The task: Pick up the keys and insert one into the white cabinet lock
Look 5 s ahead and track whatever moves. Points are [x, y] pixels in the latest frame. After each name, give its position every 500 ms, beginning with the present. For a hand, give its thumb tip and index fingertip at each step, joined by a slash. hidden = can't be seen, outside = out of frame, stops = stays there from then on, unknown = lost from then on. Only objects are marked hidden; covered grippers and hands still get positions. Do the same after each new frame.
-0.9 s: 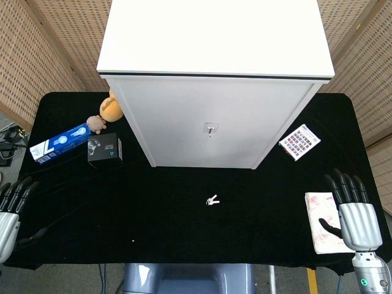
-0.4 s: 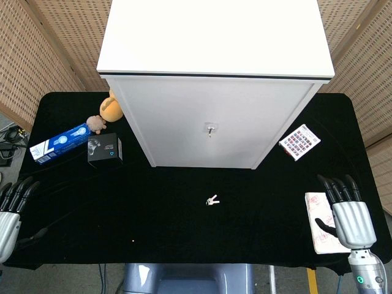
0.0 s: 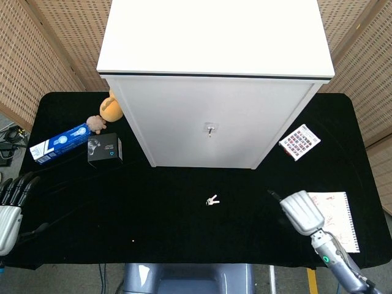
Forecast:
right robot hand: [277, 218]/[268, 203] [216, 210]/[208, 204] [207, 205]/[201, 201] [206, 203]/[201, 201] [206, 203]/[202, 201] [207, 203]/[203, 201] [207, 203]/[204, 201] [207, 202]/[203, 200] [206, 199]/[201, 197] [207, 193]/[203, 190] [206, 160]/[202, 157]

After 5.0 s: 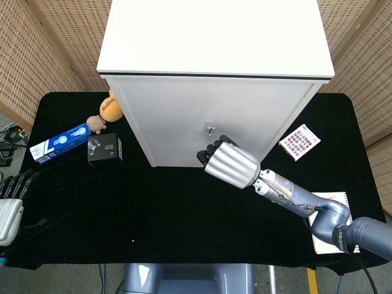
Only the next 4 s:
right robot hand: [206, 160]/[202, 157] [201, 156]/[197, 154] [199, 151]/[194, 149] [201, 147]/[196, 145] [204, 144]/[199, 142] [209, 141]/[204, 139] [210, 138]/[207, 135] [212, 140]/[210, 136] [277, 160]/[270, 145]

